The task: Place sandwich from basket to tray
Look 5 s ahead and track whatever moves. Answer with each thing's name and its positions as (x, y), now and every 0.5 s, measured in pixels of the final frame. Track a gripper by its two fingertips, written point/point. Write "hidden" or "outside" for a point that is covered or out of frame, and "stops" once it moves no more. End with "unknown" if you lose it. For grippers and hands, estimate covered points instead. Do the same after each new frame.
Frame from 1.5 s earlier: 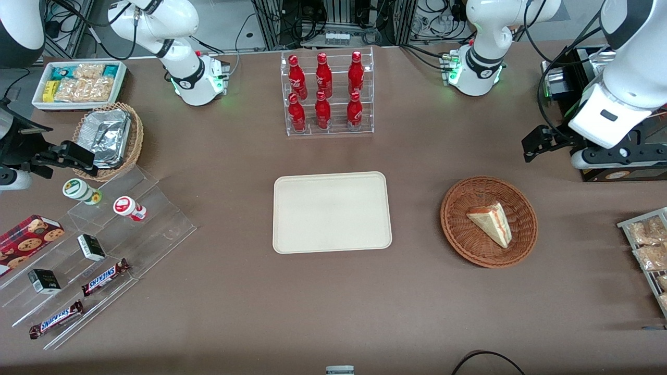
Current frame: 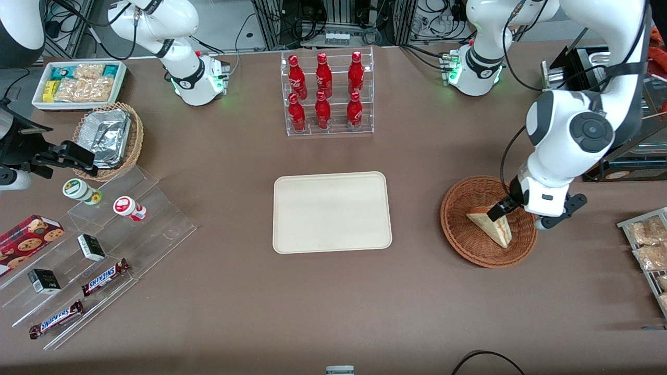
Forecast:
triangular sandwich: (492, 223) (492, 223) (492, 223) (492, 223) (492, 223) (485, 223) (419, 227) (362, 221) (342, 221) (335, 219) (333, 218)
gripper: (493, 218)/(517, 201) (488, 214)/(509, 197) (484, 217)/(504, 200) (486, 220)/(504, 203) (489, 216)/(495, 211) (486, 211)/(491, 208) (415, 208)/(421, 207) (359, 206)/(364, 205) (338, 210)/(342, 210) (333, 206)/(338, 206) (326, 206)/(344, 205)

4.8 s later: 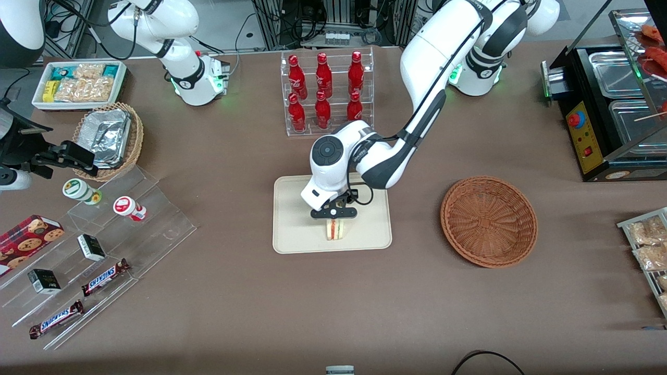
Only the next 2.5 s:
gripper: (331, 206)/(341, 205) (314, 206)/(344, 204) (347, 210)/(381, 204) (418, 196)/(455, 191) (474, 173)/(515, 172) (513, 161)/(556, 163)

